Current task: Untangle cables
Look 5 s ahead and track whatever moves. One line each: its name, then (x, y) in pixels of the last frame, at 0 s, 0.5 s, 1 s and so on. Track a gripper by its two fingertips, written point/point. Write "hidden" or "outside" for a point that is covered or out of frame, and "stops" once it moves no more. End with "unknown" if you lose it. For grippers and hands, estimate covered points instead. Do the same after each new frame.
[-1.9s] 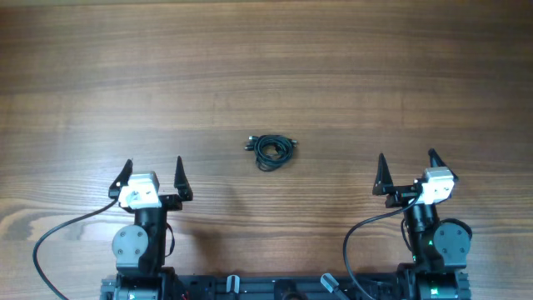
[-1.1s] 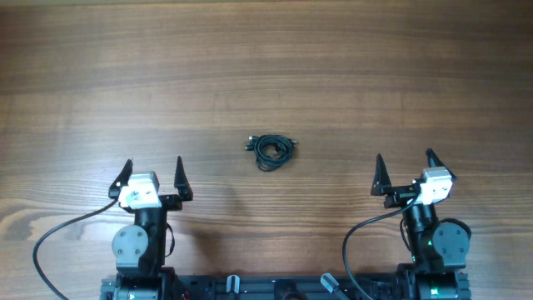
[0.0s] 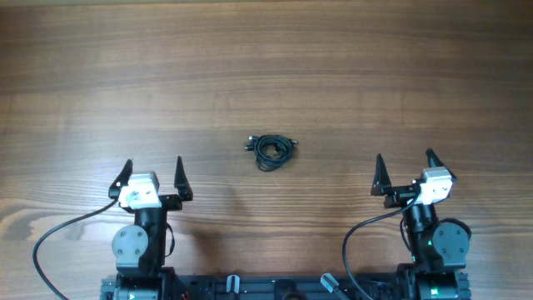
robot's left gripper: (131, 161)/(177, 157) (131, 161)/(177, 157) (131, 161)/(177, 157) (131, 161)/(177, 157) (131, 161)/(177, 157) (131, 161)/(177, 157) (131, 160)/(177, 157) (127, 156)/(174, 153) (88, 160)/(151, 159) (28, 181)/(119, 187) (4, 92)/(105, 109)
robot's right gripper: (379, 156)/(425, 150) (379, 156)/(425, 150) (379, 156)/(425, 150) (379, 156)/(425, 150) (379, 156)/(425, 150) (379, 156)/(425, 150) (379, 155)/(426, 150) (382, 153)/(429, 147) (399, 154)/(448, 141) (447, 174)/(531, 154) (413, 82)/(481, 50)

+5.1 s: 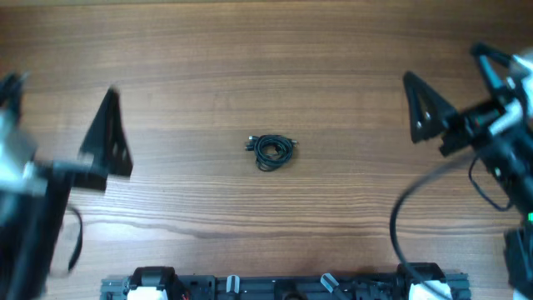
black USB cable: (272, 152) (272, 152) (272, 152) (272, 152) (272, 152) (272, 152) (272, 152) (269, 152) (264, 153) (259, 153) (259, 154)
thin black cable bundle: (272, 152) (272, 152) (272, 152) (272, 152) (272, 152) (272, 152) (272, 152) (269, 153) (263, 154) (258, 154) (258, 155)
robot's left gripper: (25, 67)/(117, 81) (148, 54)/(197, 62) (200, 121)/(238, 121) (221, 141)/(255, 143) (239, 138)/(240, 138) (236, 144)/(246, 143) (241, 151)/(256, 149) (221, 153)/(241, 149) (206, 152)/(226, 144) (224, 154)/(243, 147) (234, 158)/(247, 154)
robot's right gripper: (405, 73)/(467, 45) (359, 79)/(396, 76) (356, 91)/(374, 102) (323, 123)/(346, 131) (292, 133)/(318, 140) (291, 138)/(320, 147) (288, 139)/(315, 148) (283, 152)/(291, 155) (261, 162)/(273, 164) (275, 146)/(299, 153) (275, 146)/(298, 154)

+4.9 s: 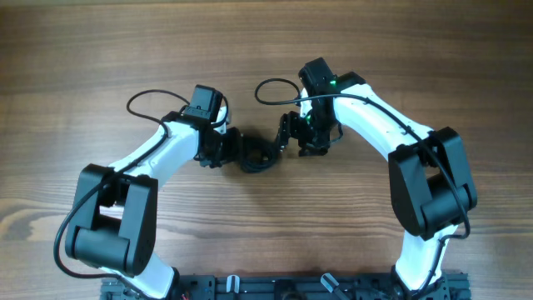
black USB cable: (259, 153) (260, 156) (253, 157) (247, 150) (245, 149) (242, 149) (240, 148) (233, 148) (230, 148) (232, 152) (226, 156)
thin black cable bundle: (258, 154) (259, 157) (252, 157) (246, 151) (243, 150) (241, 150) (238, 149) (230, 148) (226, 148) (230, 152) (225, 156)
robot's left gripper: (233, 158)/(246, 154) (244, 159)/(245, 159) (237, 158)/(237, 158) (230, 148)/(230, 148) (228, 146)/(228, 146) (228, 146)/(228, 146) (225, 144)/(225, 144) (207, 144)/(207, 144) (201, 146)/(201, 146) (183, 152)/(213, 141) (194, 150)/(225, 142)
robot's right gripper: (275, 146)/(298, 153) (275, 146)/(299, 154) (273, 151)/(290, 156) (255, 141)/(267, 143) (266, 141)/(287, 146) (265, 148)/(291, 152) (257, 149)/(284, 152) (255, 149)/(267, 151) (259, 147)/(267, 148) (257, 147)/(265, 148) (241, 156)/(245, 156)

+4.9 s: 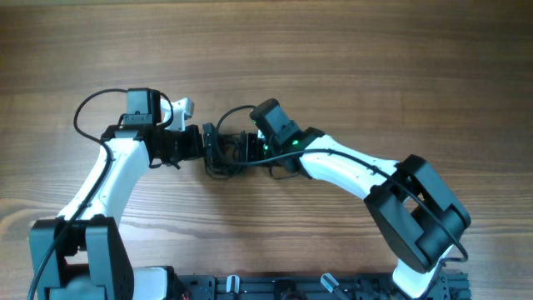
black USB cable: (226, 155) (228, 161) (232, 162) (237, 160) (241, 158) (245, 157) (246, 157) (248, 157) stops
robot's left gripper: (194, 150)/(225, 142) (185, 152)/(217, 142) stops
robot's right gripper: (242, 154)/(246, 155) (252, 156)/(258, 156) (238, 141)/(250, 141) (236, 158)/(253, 159) (237, 148)/(257, 148) (246, 157)/(269, 157) (258, 162)/(285, 162) (281, 171)/(308, 166) (293, 163)/(315, 161) (299, 167)/(309, 169) (264, 158)/(281, 161)

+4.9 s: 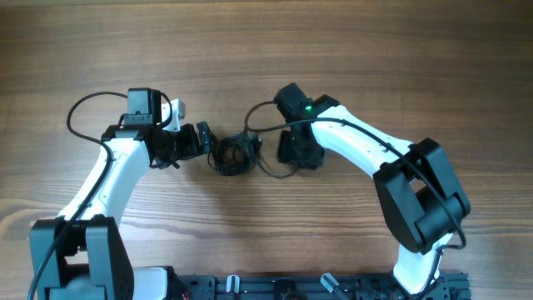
black USB cable: (250, 157) (251, 155) (252, 155) (256, 153) (272, 142) (296, 138) (301, 135) (293, 132) (293, 127) (316, 122) (352, 134)
thin black cable bundle: (234, 154) (233, 154) (232, 155) (237, 154) (259, 151) (289, 152) (294, 152) (286, 152) (270, 152) (238, 148) (225, 148)
robot's left gripper: (184, 153)/(216, 141) (184, 153)/(216, 141) (184, 153)/(216, 141) (184, 153)/(216, 141) (184, 153)/(216, 141) (184, 153)/(216, 141) (222, 143)/(242, 140) (262, 145)/(267, 156) (226, 147)/(226, 147) (156, 153)/(157, 153) (127, 159)/(127, 159)
robot's right gripper: (283, 162)/(298, 165) (241, 155)/(257, 157) (234, 137)/(245, 139) (230, 145)/(230, 145) (249, 107)/(249, 107) (291, 94)/(292, 94) (279, 83)/(279, 83) (279, 69)/(279, 69) (290, 68)/(290, 68) (385, 72)/(386, 72) (484, 109)/(485, 109)

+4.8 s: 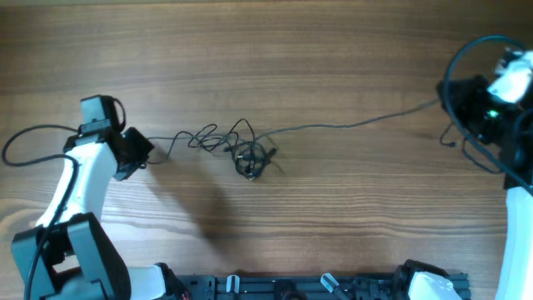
black USB cable: (346, 129) (363, 141) (380, 153) (380, 158) (362, 154) (346, 152) (342, 154) (338, 156) (336, 155) stops
thin black cable bundle: (223, 149) (228, 147) (233, 145) (240, 145) stops
robot's left gripper: (140, 157)/(140, 157) (111, 160)/(111, 160) (152, 142)/(154, 139) (205, 134)/(206, 133) stops
robot's right gripper: (443, 86)/(443, 86) (527, 127)/(527, 127) (484, 117)/(485, 119) (401, 119)/(408, 125) (349, 114)/(382, 131) (327, 117)/(363, 125) (309, 134)/(340, 143) (298, 144)/(325, 150) (308, 145)/(314, 147) (303, 143)/(318, 146) (300, 139)/(322, 144)

